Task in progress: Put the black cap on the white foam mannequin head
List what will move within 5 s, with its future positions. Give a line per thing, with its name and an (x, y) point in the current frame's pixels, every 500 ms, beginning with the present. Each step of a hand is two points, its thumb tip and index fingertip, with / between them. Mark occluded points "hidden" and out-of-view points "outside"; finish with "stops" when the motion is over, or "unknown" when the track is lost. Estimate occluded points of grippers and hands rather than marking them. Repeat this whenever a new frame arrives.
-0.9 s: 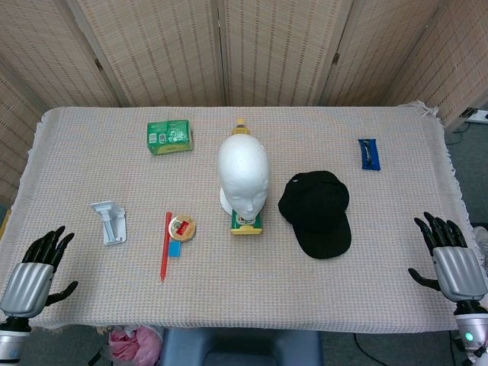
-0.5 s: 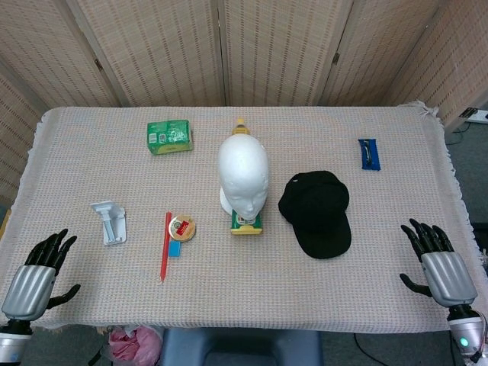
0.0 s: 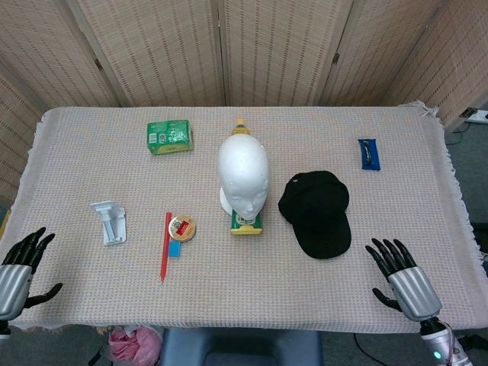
black cap: (316, 213) (316, 213) (316, 213) (316, 213) (316, 213) (314, 210) (324, 188) (332, 158) (303, 128) (270, 145) (248, 162)
left robot hand: (62, 284)/(54, 235) (40, 278)/(27, 228) (36, 277)/(20, 226) (31, 279)/(14, 227) (28, 281)/(9, 228) (24, 283)/(4, 230) (23, 284)/(2, 232) (25, 285)/(5, 233) (30, 284)/(11, 231) (27, 285)/(7, 231) (25, 285)/(4, 231)
right robot hand: (374, 290)/(366, 246) (361, 281)/(355, 247) (342, 272)/(339, 241) (335, 261)/(335, 235) (332, 256)/(332, 230) (333, 247)/(334, 228) (346, 217)/(345, 207) (350, 192)/(345, 183) (324, 166)/(319, 158) (289, 184)/(281, 176) (265, 202)/(256, 195)

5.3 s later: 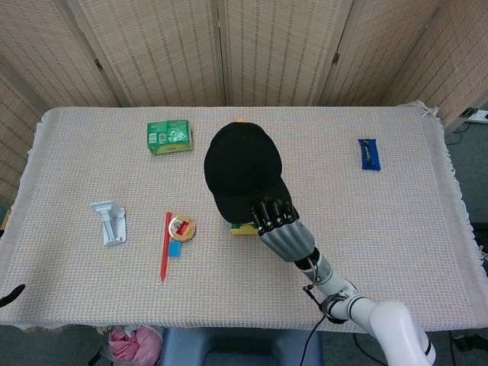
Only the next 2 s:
left robot hand: (24, 285)/(4, 231) (23, 284)/(2, 230) (23, 284)/(3, 230) (29, 285)/(12, 231) (43, 287)/(31, 235)
right robot hand: (262, 211)/(252, 206) (261, 213)/(252, 207) (259, 219)/(250, 198) (299, 243)/(290, 204) (372, 268)/(370, 220)

